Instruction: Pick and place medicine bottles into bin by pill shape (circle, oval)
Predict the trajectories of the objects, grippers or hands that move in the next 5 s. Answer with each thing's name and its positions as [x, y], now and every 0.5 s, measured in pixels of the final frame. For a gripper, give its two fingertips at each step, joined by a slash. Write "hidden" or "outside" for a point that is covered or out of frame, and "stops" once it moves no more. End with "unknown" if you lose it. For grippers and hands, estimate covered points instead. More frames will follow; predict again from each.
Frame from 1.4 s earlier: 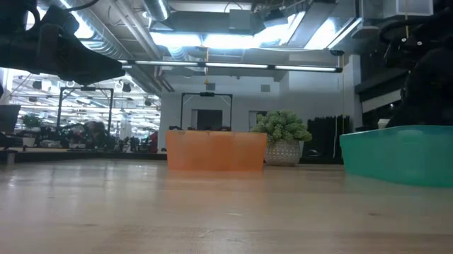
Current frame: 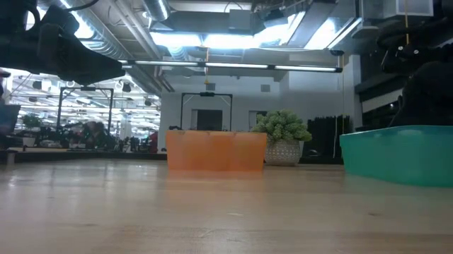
robot's right gripper: [385, 138]/[385, 138] [376, 121]/[376, 121] [359, 85]/[360, 89] [336, 67]/[330, 70] [326, 96]/[323, 100] [354, 60]/[347, 68] [357, 56]/[351, 63] stops

